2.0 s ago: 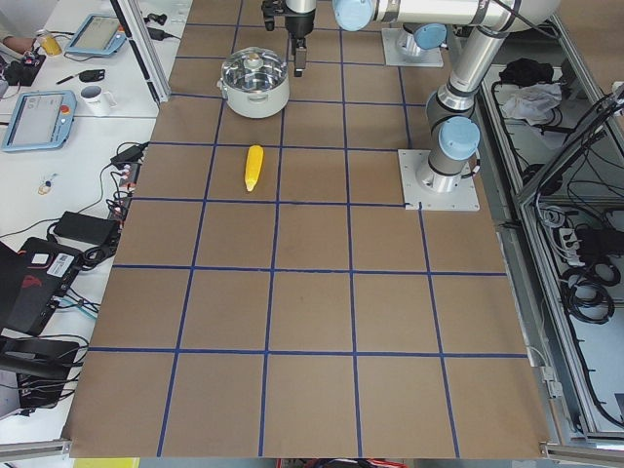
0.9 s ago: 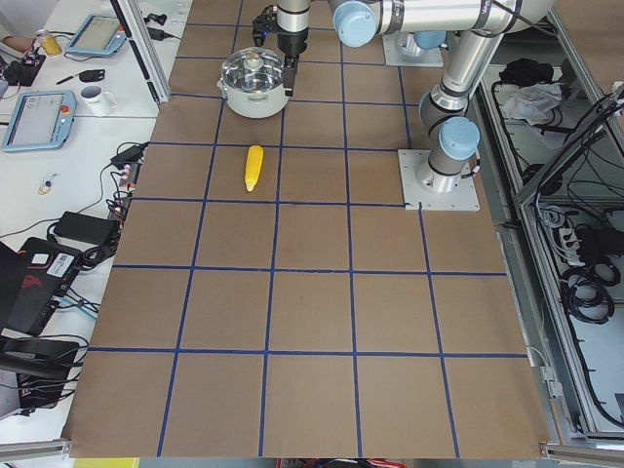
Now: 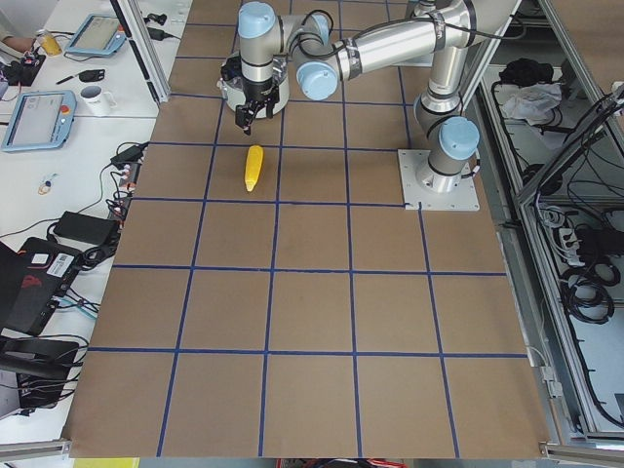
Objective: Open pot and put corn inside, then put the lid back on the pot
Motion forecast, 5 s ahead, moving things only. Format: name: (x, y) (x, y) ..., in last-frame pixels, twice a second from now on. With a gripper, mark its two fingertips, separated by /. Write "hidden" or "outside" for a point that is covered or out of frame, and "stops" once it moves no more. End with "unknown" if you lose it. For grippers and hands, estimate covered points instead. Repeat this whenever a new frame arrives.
yellow corn cob: (253, 167) (253, 167) (253, 167) (253, 167) (253, 167) (253, 167) (252, 167) (252, 168) (249, 138) (245, 105) (239, 69)
glass pot lid: (253, 68) (253, 68) (253, 68) (253, 68) (253, 68) (255, 60) (256, 46) (258, 33) hidden hidden hidden
robot's left gripper: (249, 134)/(269, 118) (243, 146)/(269, 136) (247, 162)/(272, 154) (243, 169)/(268, 164) (236, 164)/(261, 162) (236, 165)/(261, 164) (241, 167)/(265, 166) (248, 167)/(260, 166) (245, 150)/(257, 151) (241, 101)/(251, 103) (233, 66)/(242, 68)
robot's right gripper: outside (252, 21)/(254, 7) (249, 54)/(252, 40) (248, 62)/(251, 49) (249, 66)/(251, 53) (250, 67)/(251, 59) (246, 61)/(247, 54) (252, 32)/(253, 24) outside outside outside

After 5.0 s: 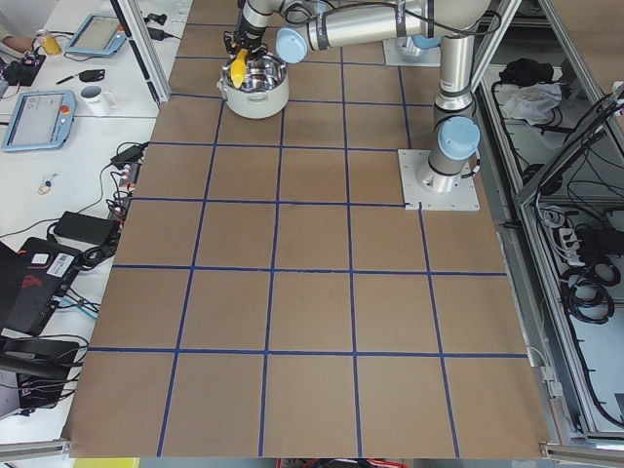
yellow corn cob: (239, 68) (243, 70) (247, 71) (251, 73) (250, 80) stops
glass pot lid: hidden hidden hidden hidden hidden hidden hidden hidden (254, 54) (254, 61) (253, 68)
robot's left gripper: (233, 65)/(242, 68) (238, 60)/(247, 62) (244, 61)/(253, 62) (246, 67)/(255, 68) (239, 61)/(260, 63) (237, 56)/(259, 54) (232, 81)/(250, 67) (257, 83)/(264, 63) (277, 94)/(280, 76) (287, 85)/(289, 66) (292, 76)/(294, 56)
robot's right gripper: outside outside outside outside outside outside outside (256, 23)/(257, 16) (252, 54)/(254, 46) (248, 58)/(250, 51) (249, 63)/(251, 55)

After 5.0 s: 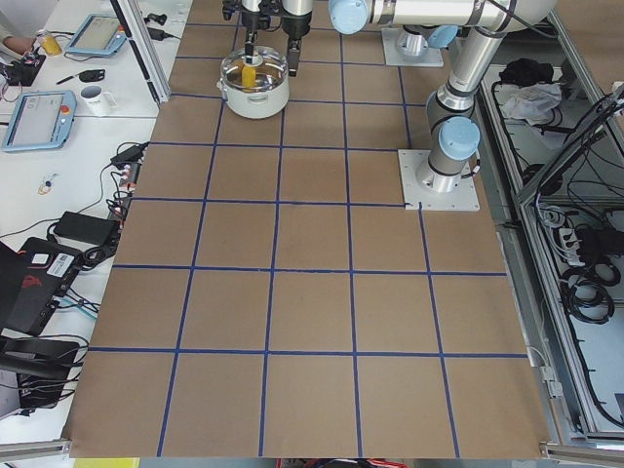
robot's right gripper: (249, 63)/(251, 55) (249, 64)/(251, 56) (249, 64)/(251, 57) (249, 65)/(251, 57) (249, 65)/(251, 58) (250, 66)/(251, 58) (250, 67)/(252, 60) (249, 66)/(251, 54) (261, 37)/(261, 23) (288, 8)/outside outside

